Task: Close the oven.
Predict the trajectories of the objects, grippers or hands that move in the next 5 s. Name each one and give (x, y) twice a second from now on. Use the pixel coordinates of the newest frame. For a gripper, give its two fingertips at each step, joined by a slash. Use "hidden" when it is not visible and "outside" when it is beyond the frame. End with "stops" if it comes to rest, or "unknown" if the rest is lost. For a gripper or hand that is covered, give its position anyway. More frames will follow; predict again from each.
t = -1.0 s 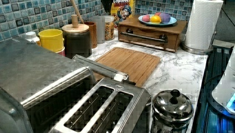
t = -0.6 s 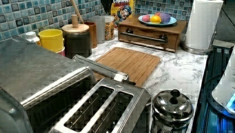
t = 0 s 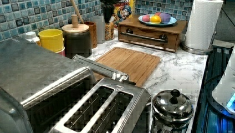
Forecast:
toaster oven door with metal handle: (98, 72) (98, 72) (98, 72) (98, 72) (98, 72) (98, 72) (98, 72) (98, 71) (98, 72) (97, 71) (94, 67)
black robot gripper: (106, 23)/(108, 22) (114, 36)/(116, 37) (113, 50)/(115, 52) (112, 65)/(115, 66) (109, 68)/(111, 69) (106, 69)/(108, 70) (105, 69)/(108, 70) (102, 66)/(104, 67) (102, 67)/(104, 68) (101, 64)/(104, 66) (97, 58)/(100, 60)

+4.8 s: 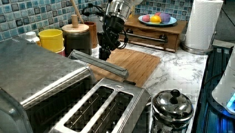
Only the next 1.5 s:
toaster oven door with metal handle: (96, 69) (91, 64) (83, 62) (76, 59)
black robot gripper: (101, 62)/(103, 63) (90, 55)/(93, 56) (70, 55)/(73, 56) (50, 55)/(54, 55)

